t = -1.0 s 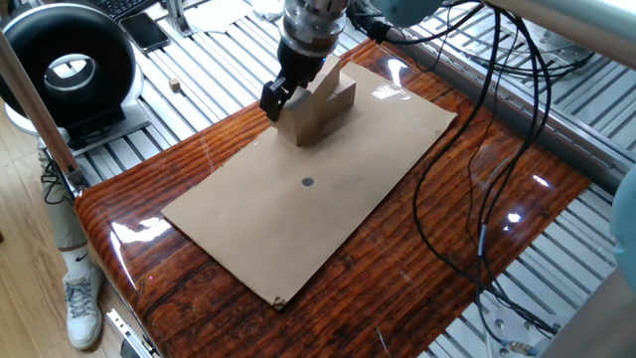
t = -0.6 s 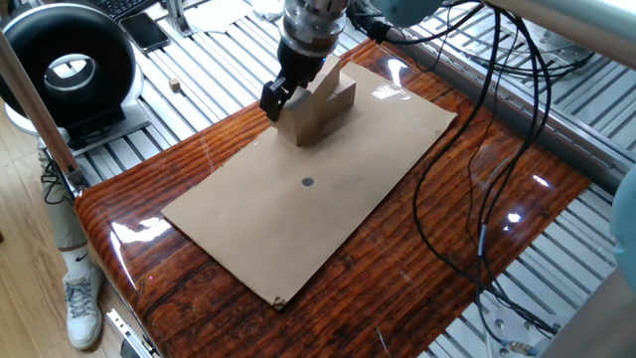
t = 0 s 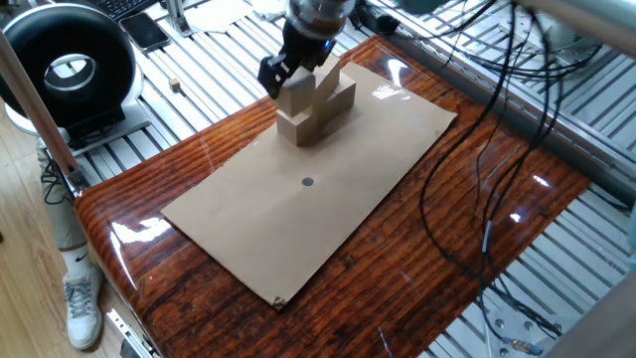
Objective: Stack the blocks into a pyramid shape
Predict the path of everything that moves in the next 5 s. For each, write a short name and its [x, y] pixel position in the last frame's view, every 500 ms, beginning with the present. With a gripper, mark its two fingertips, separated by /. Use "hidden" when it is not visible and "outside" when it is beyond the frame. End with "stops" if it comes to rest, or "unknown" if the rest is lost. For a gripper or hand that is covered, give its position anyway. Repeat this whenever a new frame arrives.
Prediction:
small wooden block: [295, 92] [295, 92] [295, 92] [295, 92] [313, 59] [318, 49] [317, 53] stops
gripper: [283, 94]/[283, 93] [302, 69]/[302, 69] [314, 59]/[314, 58] [315, 49]/[315, 49] [310, 47]/[311, 46] [309, 50]/[309, 49] [307, 55]/[307, 55] [304, 56]/[305, 56] stops

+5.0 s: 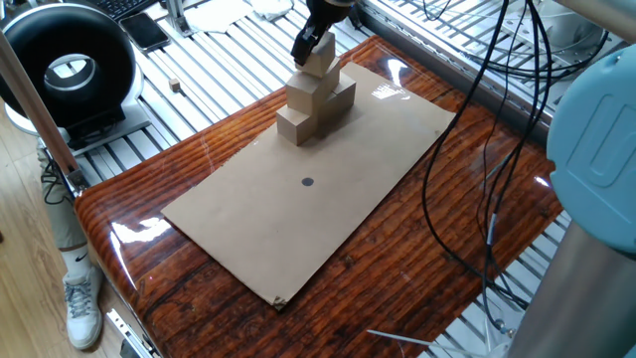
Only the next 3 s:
gripper: [303, 58]/[308, 52] [300, 61]/[307, 53] [296, 65]/[307, 52] [295, 66]/[312, 45] [296, 66]/[315, 43] [300, 63]/[319, 39] [311, 56]/[328, 30]

